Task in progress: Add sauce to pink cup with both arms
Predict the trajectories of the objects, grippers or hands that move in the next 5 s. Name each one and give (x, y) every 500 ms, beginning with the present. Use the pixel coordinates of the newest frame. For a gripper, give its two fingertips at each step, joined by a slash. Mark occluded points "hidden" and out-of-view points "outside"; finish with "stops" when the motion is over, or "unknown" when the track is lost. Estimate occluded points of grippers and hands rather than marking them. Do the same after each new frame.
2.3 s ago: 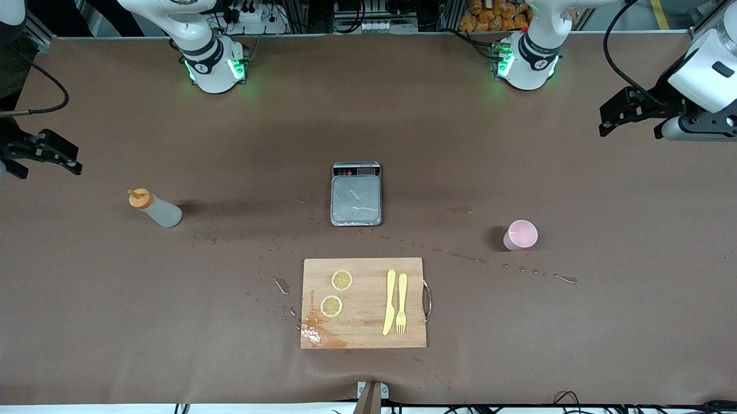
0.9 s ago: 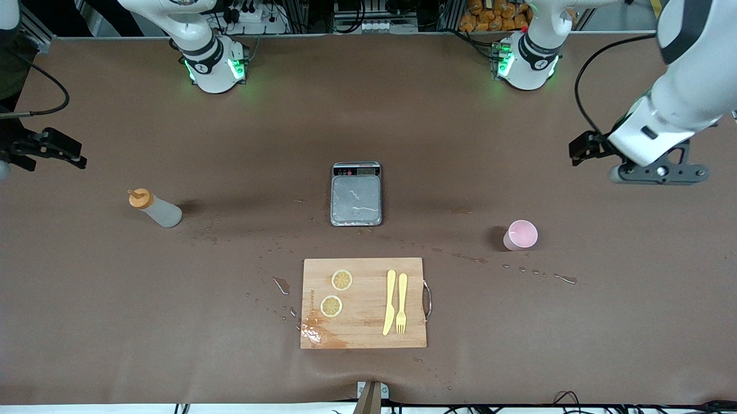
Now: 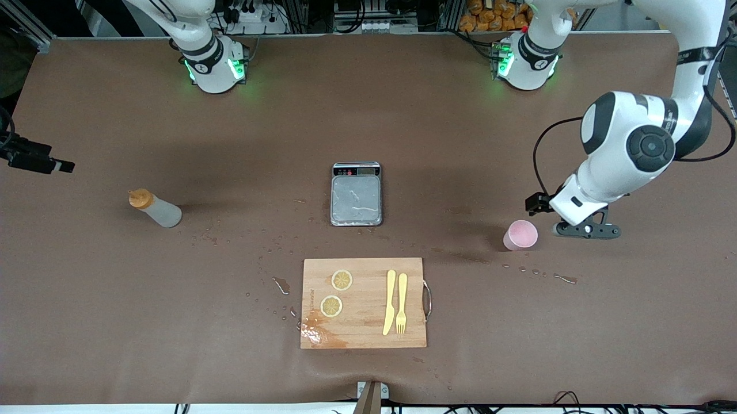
pink cup: (521, 236) (521, 236) (521, 236) (521, 236) (521, 236) (491, 230) (445, 219) (398, 208) (363, 201) (358, 196) hidden
robot's left gripper: (532, 213)/(568, 215) (532, 224)/(566, 225) (527, 236)/(560, 241) (521, 235)/(551, 241) (528, 238)/(538, 240) (534, 247)/(535, 247) (486, 232)/(488, 232) (412, 207)/(414, 207) (375, 199)/(376, 199) (368, 192)/(369, 192) (366, 194)/(372, 193)
robot's right gripper: (51, 152)/(73, 167) (63, 154)/(70, 180) (84, 162)/(87, 192) (103, 167)/(102, 197) (123, 180)/(120, 210) (125, 189)/(118, 218) (140, 196)/(133, 225) (155, 200)/(150, 229) (162, 202)/(157, 228) (165, 207)/(163, 223) (165, 208)/(163, 222)

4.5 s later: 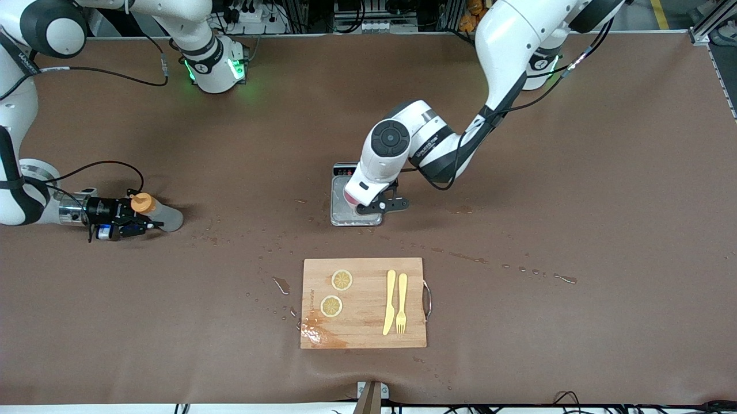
sauce bottle with orange cap: (158, 213) (155, 216) (153, 220) (154, 222) (161, 222) (189, 219) (226, 214) (255, 207) (281, 201) (299, 196) (303, 195)
robot's left gripper: (368, 192)/(369, 192) (365, 194)/(372, 193) (354, 200)/(381, 196) (376, 212)/(411, 205) (462, 228)/(501, 222) (550, 221)/(591, 215) (577, 184)/(625, 185) (598, 147)/(649, 151) (596, 139)/(645, 142) (599, 135)/(649, 138) (598, 134)/(647, 137)
robot's right gripper: (165, 207)/(163, 223) (165, 208)/(163, 222) (160, 214)/(159, 229) (155, 220)/(155, 236) (161, 216)/(163, 234) (187, 212)/(190, 232) (221, 206)/(222, 225) (244, 198)/(244, 217) (274, 187)/(274, 204) (289, 187)/(289, 203) (287, 189)/(288, 203)

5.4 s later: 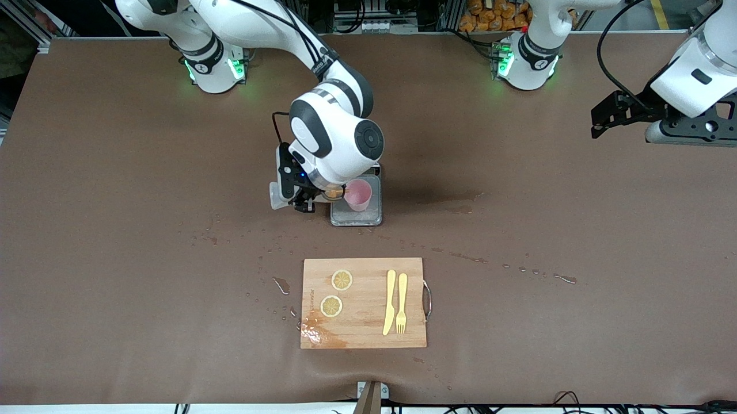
sauce bottle with orange cap: (306, 194) (298, 197) (276, 200) (243, 205) (190, 207) (151, 202) (138, 199) (146, 201) (150, 202) stops
robot's right gripper: (289, 188)/(290, 202) (285, 190)/(286, 205) (262, 193)/(263, 209) (234, 199)/(235, 215) (191, 198)/(194, 215) (154, 195)/(157, 211) (142, 194)/(145, 207) (153, 196)/(155, 209) (157, 199)/(158, 211) (153, 197)/(155, 221) (118, 197)/(121, 225)

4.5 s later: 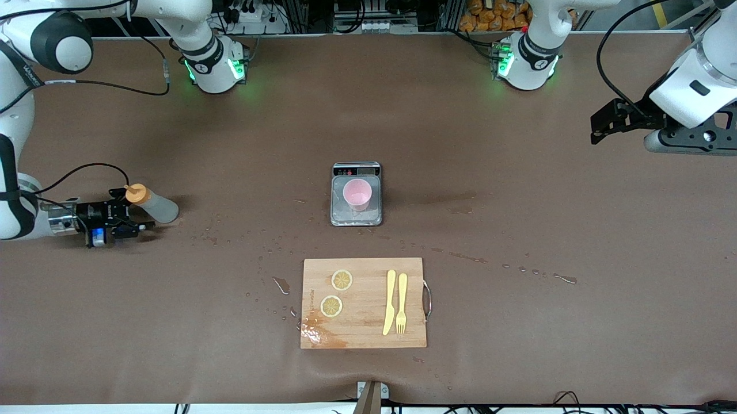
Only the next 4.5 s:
robot's right gripper: (152, 197)/(154, 221) (117, 197)/(120, 225) (83, 196)/(95, 222) (84, 186)/(106, 207) (104, 166)/(136, 181) (66, 177)/(103, 185) (69, 162)/(109, 164) (42, 175)/(87, 171) (32, 178)/(80, 170) (34, 179)/(82, 172)

